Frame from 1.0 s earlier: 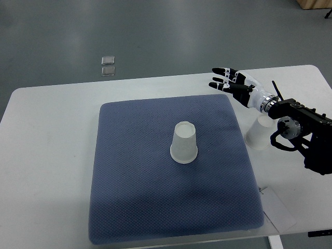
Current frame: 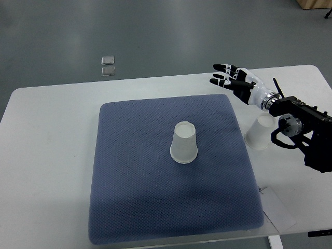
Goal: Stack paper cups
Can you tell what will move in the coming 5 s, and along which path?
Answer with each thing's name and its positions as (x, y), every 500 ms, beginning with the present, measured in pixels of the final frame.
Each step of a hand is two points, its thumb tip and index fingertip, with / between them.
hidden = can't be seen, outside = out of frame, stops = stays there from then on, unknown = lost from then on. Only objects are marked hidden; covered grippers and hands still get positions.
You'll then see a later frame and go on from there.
white paper cup: (260, 132) (260, 132) (260, 132) (260, 132) (260, 132) (260, 132) (260, 132) (261, 132) (261, 132) (261, 129) (255, 111)
black and white robot hand: (210, 81)/(214, 66) (213, 70)/(217, 56) (216, 71)/(219, 57) (231, 80)/(232, 63) (245, 98)/(240, 81) (259, 117)/(248, 99) (270, 131)/(254, 113) (270, 130)/(256, 113) (270, 136)/(255, 119) (266, 134)/(253, 119) (258, 115)/(247, 101)

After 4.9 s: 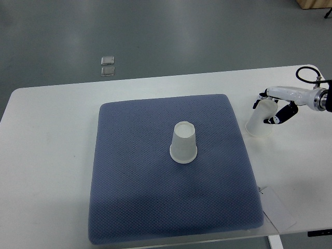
white paper cup: (261, 118) (229, 82) (210, 96) (191, 110) (183, 117) (185, 123) (185, 135) (184, 140) stops
black and white robot hand: (264, 121)/(254, 108) (235, 87)/(221, 71) (216, 100)/(200, 86) (197, 114)/(179, 100) (190, 120)/(172, 107) (192, 125)/(174, 113) (197, 128)/(176, 114) (207, 107)/(188, 87) (218, 74)/(212, 52) (217, 66)/(223, 50) (212, 64)/(219, 52)

